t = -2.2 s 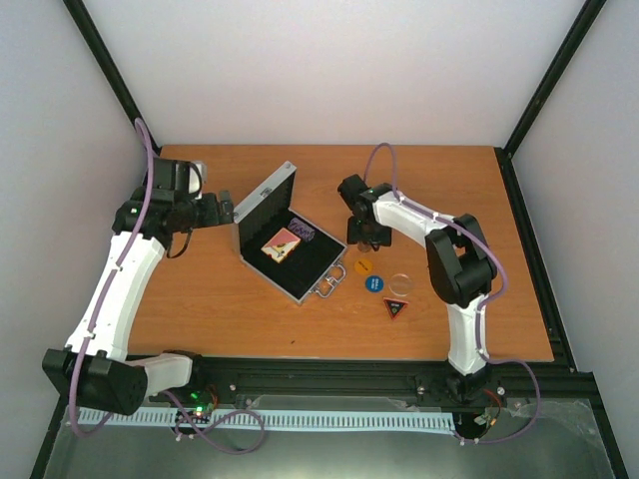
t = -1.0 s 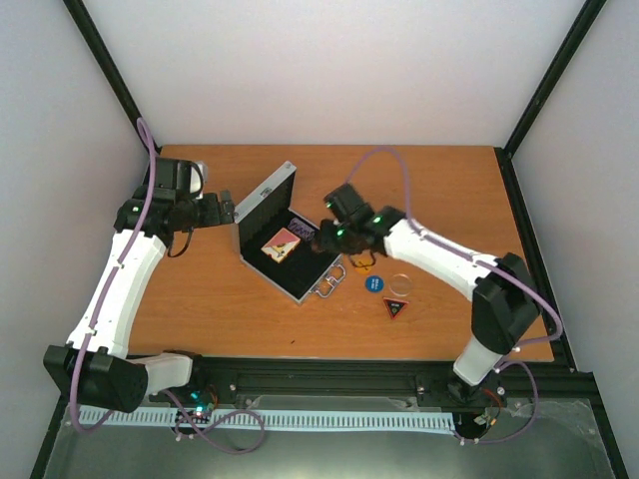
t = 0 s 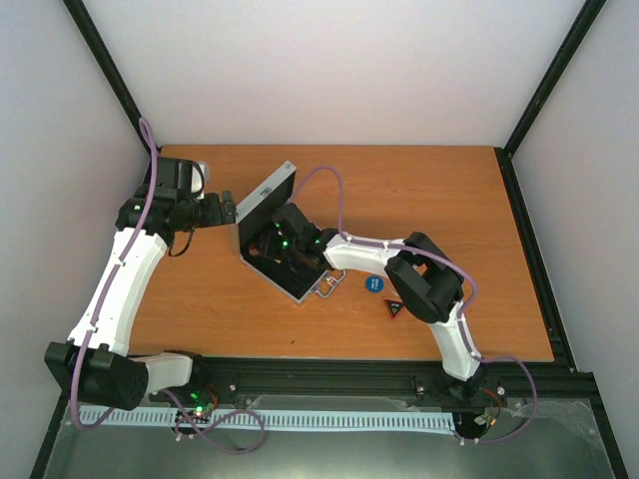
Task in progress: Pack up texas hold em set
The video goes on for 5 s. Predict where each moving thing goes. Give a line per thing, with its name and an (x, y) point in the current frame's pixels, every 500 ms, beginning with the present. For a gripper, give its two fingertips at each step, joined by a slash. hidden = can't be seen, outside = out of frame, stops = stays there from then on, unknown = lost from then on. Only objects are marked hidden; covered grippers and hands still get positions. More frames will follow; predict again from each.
robot's right gripper: (255, 245)/(267, 248) (248, 246)/(260, 249) (247, 254)/(263, 257) (239, 270)/(267, 271) (250, 273)/(280, 271) (236, 270)/(265, 269) (242, 274)/(272, 272) (305, 262)/(342, 260) (374, 276)/(410, 280) (386, 282)/(419, 291) (388, 278)/(416, 287)

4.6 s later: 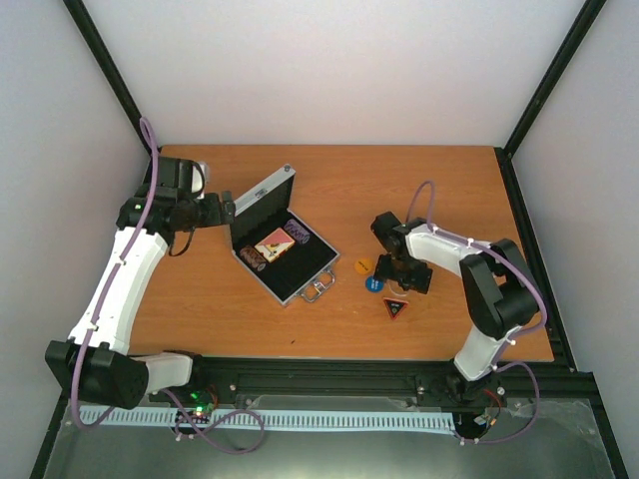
clear round dealer button: (400, 284) (400, 284) (400, 284) (399, 273) (376, 253) (322, 248) (305, 256) (299, 269) stops
robot's right gripper: (387, 281)/(419, 290) (387, 278)/(414, 287) (392, 280)/(412, 288) (393, 277)/(414, 285) (370, 236)/(392, 242) (310, 238)/(331, 240) (284, 261)/(305, 260) (286, 268)/(307, 266) (288, 268)/(309, 266) (278, 268)/(312, 263) (268, 254)/(301, 248)

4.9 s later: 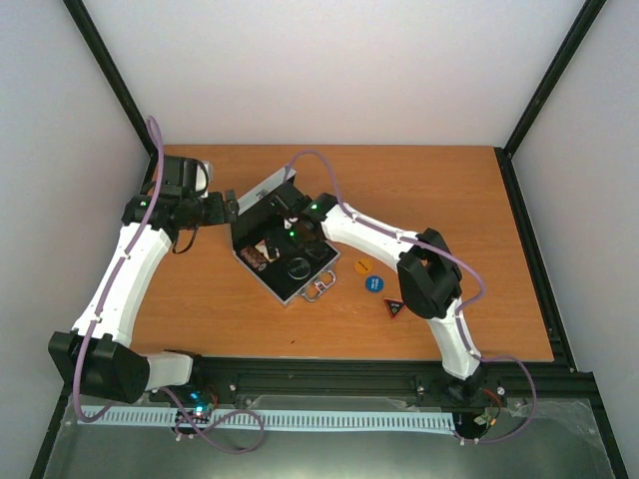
red and black triangular marker: (394, 307) (394, 307) (394, 307) hidden (394, 307) (394, 307) (394, 307) (394, 307) (394, 307) (393, 308) (376, 295)
robot's right gripper: (269, 253)/(303, 248) (253, 267)/(286, 260) (251, 277)/(283, 270) (256, 279)/(289, 272) (261, 280)/(294, 271) (264, 278)/(296, 265) (348, 284)/(385, 280) (382, 304)/(420, 309) (373, 299)/(409, 304) (375, 301)/(407, 306) (379, 300)/(405, 305)

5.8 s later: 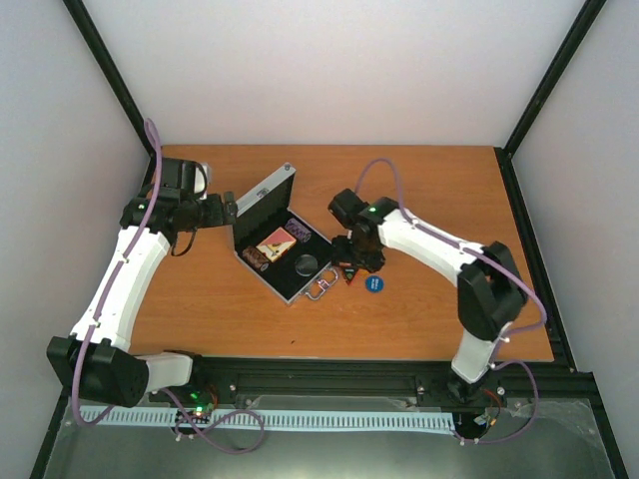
red and black triangular marker: (349, 273) (316, 268) (294, 268) (297, 267) stops
robot's right gripper: (336, 265)/(362, 268) (291, 251)/(316, 253) (279, 262)/(303, 262) (285, 259)/(310, 259) (280, 260)/(314, 258) (269, 250)/(304, 246) (256, 262)/(288, 256) (259, 265)/(290, 259) (262, 267)/(293, 261) (257, 255)/(290, 249) (263, 262)/(295, 256)

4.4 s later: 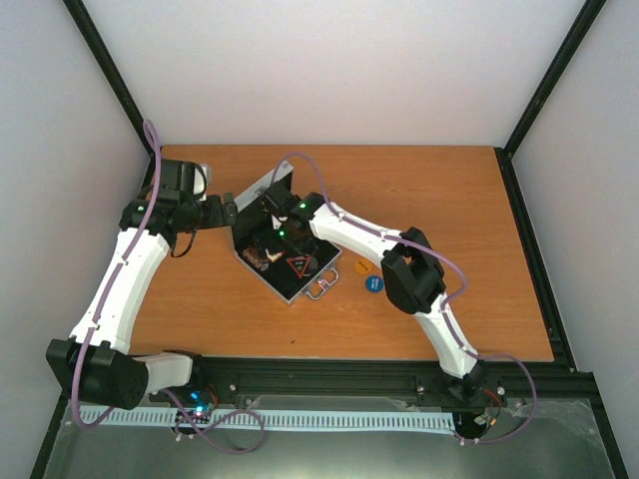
robot's right gripper: (257, 255)/(290, 249) (263, 262)/(295, 256) (263, 266)/(294, 260) (264, 263)/(296, 256) (296, 247)/(331, 241) (358, 276)/(395, 273) (357, 287)/(391, 284) (358, 287)/(387, 286) (367, 283)/(384, 282) (377, 281)/(387, 280) (364, 276)/(397, 275)

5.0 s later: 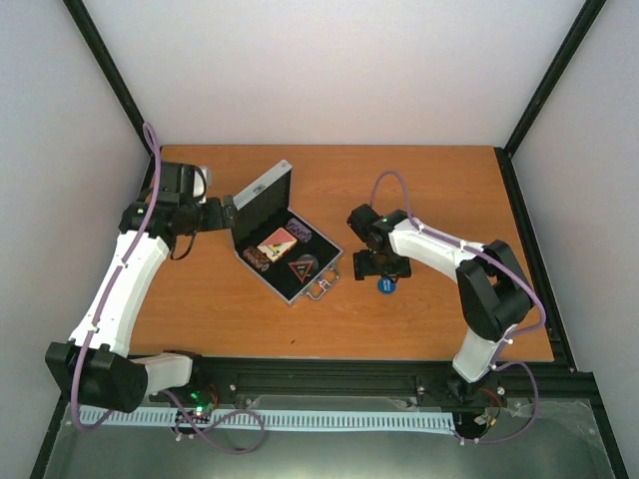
blue blind button: (386, 285) (386, 285) (386, 285) (435, 285) (548, 285) stops
robot's right gripper: (364, 276)/(397, 274) (373, 283)/(402, 282) (372, 284)/(397, 284) (380, 284)/(392, 283) (380, 285)/(394, 284) (361, 264)/(392, 263) (348, 269)/(378, 265) (347, 269)/(376, 265) (354, 268)/(372, 265) (357, 267)/(373, 265) (356, 267)/(379, 264)

